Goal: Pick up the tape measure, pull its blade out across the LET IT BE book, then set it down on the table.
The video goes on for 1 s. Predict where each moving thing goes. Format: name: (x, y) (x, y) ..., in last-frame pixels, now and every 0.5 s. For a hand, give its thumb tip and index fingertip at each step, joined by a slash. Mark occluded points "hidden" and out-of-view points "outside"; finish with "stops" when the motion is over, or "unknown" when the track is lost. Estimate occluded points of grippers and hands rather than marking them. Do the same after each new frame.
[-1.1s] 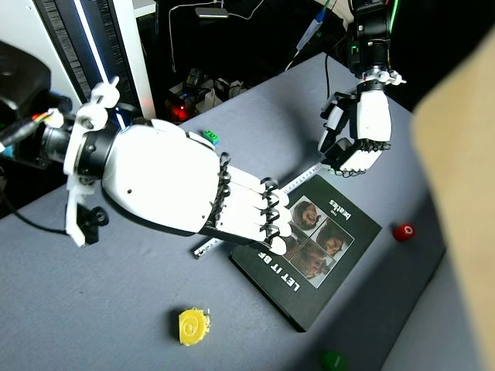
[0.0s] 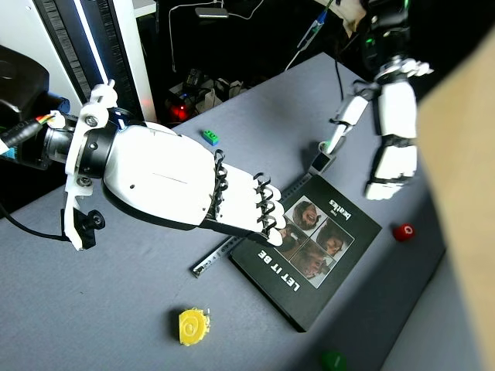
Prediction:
left robot hand: (217, 175)/(279, 194) (215, 176)/(275, 204) (200, 169)/(209, 184)
right robot hand: (327, 152)/(370, 193) (310, 151)/(353, 196) (303, 150)/(322, 158)

